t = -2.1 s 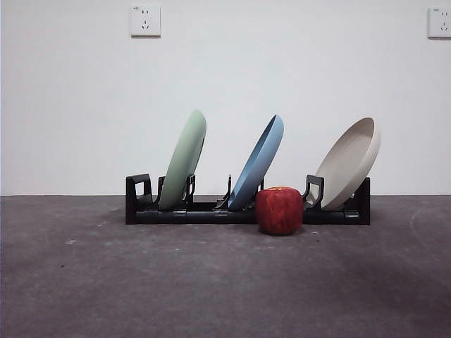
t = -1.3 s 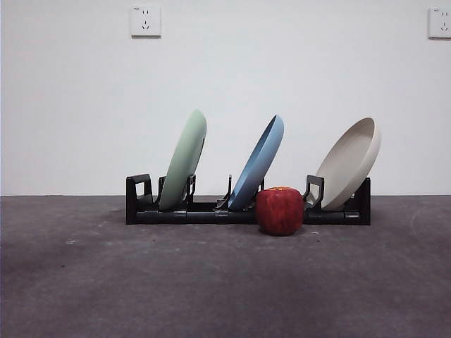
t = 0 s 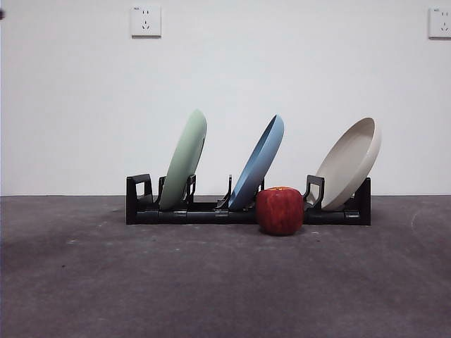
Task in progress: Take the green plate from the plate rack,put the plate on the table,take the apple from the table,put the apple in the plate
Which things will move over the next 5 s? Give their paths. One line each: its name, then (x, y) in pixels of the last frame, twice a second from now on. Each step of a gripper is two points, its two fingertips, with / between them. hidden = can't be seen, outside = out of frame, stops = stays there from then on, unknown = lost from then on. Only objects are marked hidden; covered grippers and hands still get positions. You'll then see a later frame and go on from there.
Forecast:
green plate: (183, 160) (183, 160) (183, 160) (183, 160) (184, 157) (181, 124) (172, 79) (162, 69) (170, 223) (200, 254) (200, 256)
left gripper: outside (119, 64)/(160, 33) (169, 121)/(209, 107) (183, 141)/(214, 135) (189, 133)/(204, 134) (187, 93)/(196, 96) (186, 52)/(193, 53) (183, 51)/(189, 55) (173, 216)/(181, 235) (201, 237)/(213, 260) (215, 197)/(252, 231)

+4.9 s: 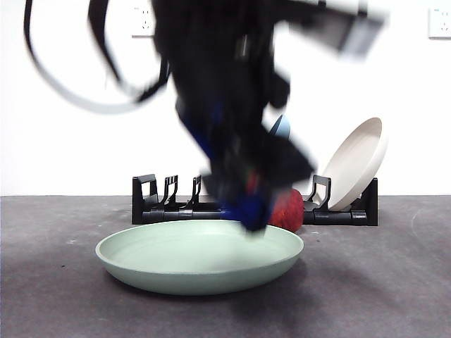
red apple: (279, 211) (279, 211) (279, 211) (279, 211) (279, 211) (279, 211) (279, 208) (273, 164) (214, 215) (210, 228) (215, 232)
right gripper: outside outside (259, 154)/(314, 161) (253, 182)/(305, 184) (249, 201)/(299, 200) (257, 204)/(296, 202) (257, 201)/(296, 200) (249, 155)/(297, 154) (182, 206)/(236, 200) (177, 220)/(234, 212) (178, 201)/(248, 201)

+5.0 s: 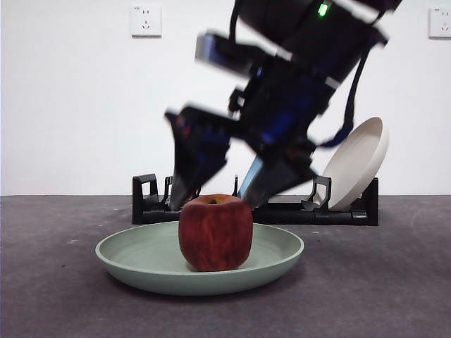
right gripper: (173, 208)/(243, 206) (252, 90)/(320, 122) outside outside outside outside outside outside outside outside outside

